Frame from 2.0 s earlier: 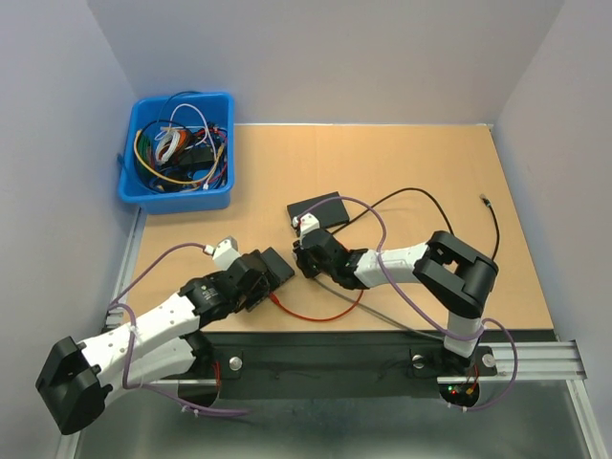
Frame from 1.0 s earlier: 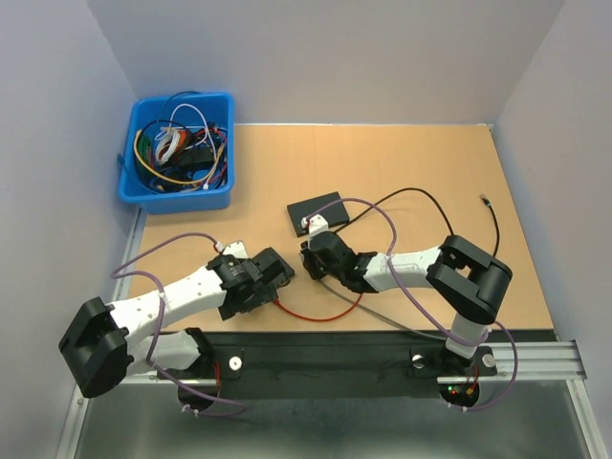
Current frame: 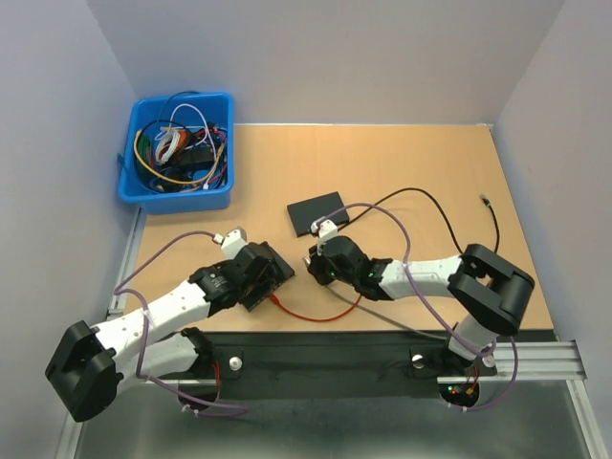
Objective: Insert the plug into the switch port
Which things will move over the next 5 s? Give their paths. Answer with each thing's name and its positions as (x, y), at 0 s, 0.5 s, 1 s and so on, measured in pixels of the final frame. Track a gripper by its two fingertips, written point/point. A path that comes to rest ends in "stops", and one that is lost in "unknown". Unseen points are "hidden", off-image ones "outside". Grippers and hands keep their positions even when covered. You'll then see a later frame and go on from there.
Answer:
black network switch: (264, 278) (256, 282) (263, 276) (283, 265) (303, 260) (302, 262) (302, 262) (302, 264) (301, 273) stops
red network cable: (348, 310) (340, 316) (340, 332) (363, 322) (380, 318) (382, 317) (382, 316) (382, 312) (387, 301) stops
grey network cable: (382, 317) (351, 326) (323, 331) (344, 326) (373, 323) (405, 329) (406, 328) stops
black network cable: (438, 206) (438, 206) (438, 206) (442, 203) (448, 199) stops
robot's left gripper: (256, 286)/(283, 272) (222, 244)/(249, 228) (215, 253)/(244, 240) (217, 253)/(247, 240) (227, 255)/(257, 243) (257, 243)/(288, 236) (271, 227)/(298, 223) (284, 249)/(309, 246) (278, 268)/(303, 262) (285, 249)/(310, 248) (301, 251)/(324, 255)
robot's right gripper: (308, 268)/(309, 267) (251, 299)/(252, 298) (232, 316)/(233, 315) (268, 293)/(269, 292) (281, 278)/(282, 277) (338, 285)/(340, 284) (341, 288)/(342, 288) (337, 288)/(338, 287) (332, 284)/(333, 283) stops

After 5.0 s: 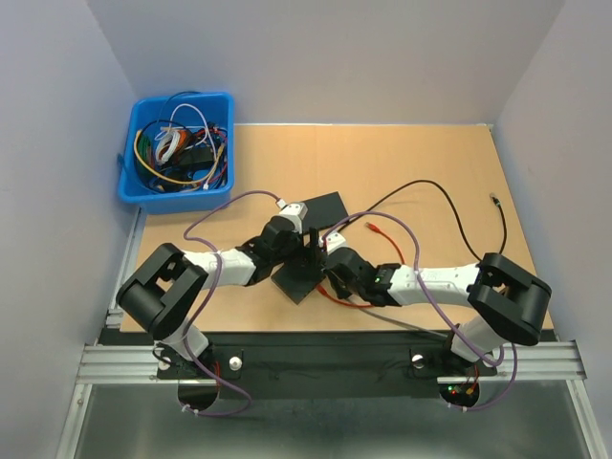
black network switch: (302, 272) (304, 271) (306, 273) (308, 274) (309, 274) (311, 274) (313, 272) (317, 270) (321, 268) (323, 265) (338, 286)
red network cable: (387, 299) (387, 299) (389, 301) (392, 302) (393, 301) (396, 297) (398, 293) (402, 287) (405, 281) (407, 273) (419, 280)
grey network cable: (406, 324) (406, 324) (407, 324) (410, 322) (410, 321) (410, 317) (407, 309) (418, 306) (421, 302) (420, 298) (442, 313)
robot's left gripper: (301, 251)/(324, 255) (305, 251)/(323, 254) (307, 252)/(322, 254) (308, 253)/(323, 255) (310, 253)/(323, 255) (312, 253)/(325, 255) (314, 250)/(327, 252) (315, 249)/(328, 252) (318, 248)/(332, 251) (316, 248)/(330, 250) (327, 263)/(342, 266)
robot's right gripper: (332, 283)/(333, 283) (335, 284)/(336, 283) (337, 284)/(338, 283) (340, 283)/(342, 282) (342, 283)/(344, 282) (345, 280)/(346, 280) (344, 275)/(345, 274) (343, 273)/(344, 272) (345, 270)/(346, 269) (345, 264)/(346, 263) (343, 255)/(343, 254)

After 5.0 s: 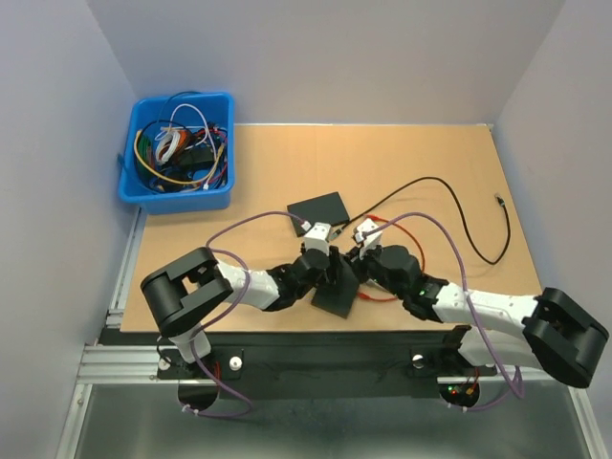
black network switch: (338, 286) (357, 313) (357, 313) (357, 313) (357, 309) (360, 291) stops
red network cable: (419, 280) (433, 295) (433, 295) (433, 295) (434, 292) (440, 276) stops
grey network cable: (442, 313) (471, 325) (471, 325) (471, 325) (471, 323) (471, 313) stops
black network cable: (453, 195) (453, 195) (453, 195) (453, 195) (453, 195) (453, 195) (453, 195) (453, 195) (453, 195) (445, 188) (448, 167)
robot's left gripper: (327, 263)/(342, 266) (319, 289)/(340, 294) (289, 277)/(313, 280) (277, 271)/(303, 272) (277, 271)/(303, 272) (277, 271)/(303, 272) (282, 267)/(308, 270) (318, 248)/(341, 256) (324, 235)/(346, 241) (340, 231)/(340, 231) (331, 214)/(332, 214)
robot's right gripper: (343, 254)/(343, 254) (348, 232)/(349, 231) (353, 267)/(375, 265) (341, 336)/(341, 336) (345, 349)/(345, 349) (365, 304)/(365, 304) (359, 287)/(364, 287) (362, 280)/(384, 283) (368, 282)/(390, 285) (368, 283)/(391, 285) (345, 311)/(364, 306)

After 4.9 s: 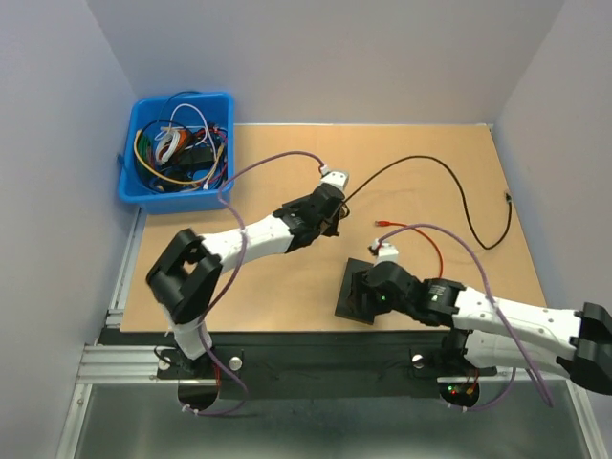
black network switch: (360, 291) (360, 291) (365, 273) (394, 221) (415, 185) stops
red network cable: (440, 276) (440, 276) (444, 266) (469, 237) (489, 217) stops
grey network cable: (471, 313) (471, 313) (472, 308) (482, 285) (491, 268) stops
black network cable: (451, 173) (424, 125) (403, 123) (384, 115) (377, 123) (387, 158) (408, 195) (426, 218) (426, 248) (425, 263) (412, 279)
robot's left gripper: (333, 222)/(333, 222) (303, 190)/(304, 190) (285, 203)/(287, 203) (269, 213)/(271, 213) (266, 224)/(268, 224) (287, 272)/(289, 273) (288, 298)/(289, 299) (292, 311)/(293, 311) (292, 310)/(294, 311) (268, 281)/(286, 288) (275, 268)/(286, 281)
robot's right gripper: (347, 304)/(368, 300) (346, 323)/(346, 323) (352, 321)/(352, 321) (380, 229)/(383, 230) (373, 200)/(394, 204) (313, 276)/(330, 255) (301, 308)/(319, 276) (297, 307)/(315, 274) (301, 298)/(301, 298) (314, 313)/(314, 313) (304, 330)/(304, 330)

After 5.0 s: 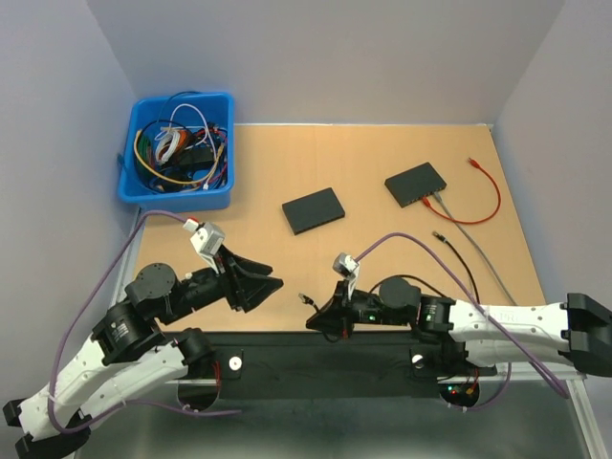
black network cable: (413, 278) (402, 292) (398, 294) (394, 292) (394, 292) (389, 280) (352, 243) (317, 220) stops
robot's left gripper: (274, 268)/(284, 280) (290, 269)/(298, 282) (296, 271)/(303, 283) (294, 272)/(301, 285) (295, 274)/(297, 277) (294, 272)/(295, 274) (286, 265)/(289, 265) (295, 262)/(297, 262) stops
robot's right gripper: (305, 329)/(305, 329) (295, 336)/(295, 336) (289, 329)/(289, 329) (286, 318)/(286, 318) (283, 321)/(283, 321) (289, 318)/(284, 309) (313, 261)/(320, 253) (308, 285)/(318, 275) (302, 279)/(313, 269) (298, 279)/(306, 271) (299, 277)/(300, 277)

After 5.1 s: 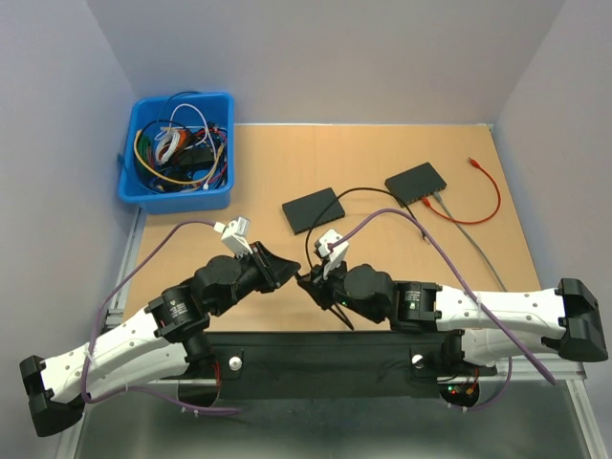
black network switch: (313, 210) (313, 210) (313, 210) (313, 210) (313, 210) (313, 210) (313, 210) (313, 210) (315, 210) (308, 225) (307, 265)
black network cable: (317, 220) (317, 220) (316, 228) (368, 235) (405, 233) (412, 235) (436, 248) (450, 246) (449, 241) (445, 243) (439, 249)
robot's left gripper: (296, 265)/(298, 264) (294, 267)/(301, 265) (281, 267)/(296, 263) (286, 268)/(302, 264) (290, 275)/(305, 271) (274, 271)/(291, 266) (274, 235)/(292, 229) (281, 228)/(297, 223) (288, 217)/(300, 214) (291, 244)/(304, 241) (310, 294)/(323, 292)
robot's right gripper: (299, 277)/(299, 277) (298, 278)/(299, 277) (339, 261)/(340, 260) (490, 184)/(491, 184) (329, 232)/(330, 231) (328, 254)/(329, 253) (357, 231)/(358, 231) (357, 207)/(358, 207) (339, 195)/(339, 195) (329, 207)/(330, 207) (318, 235)/(319, 234)

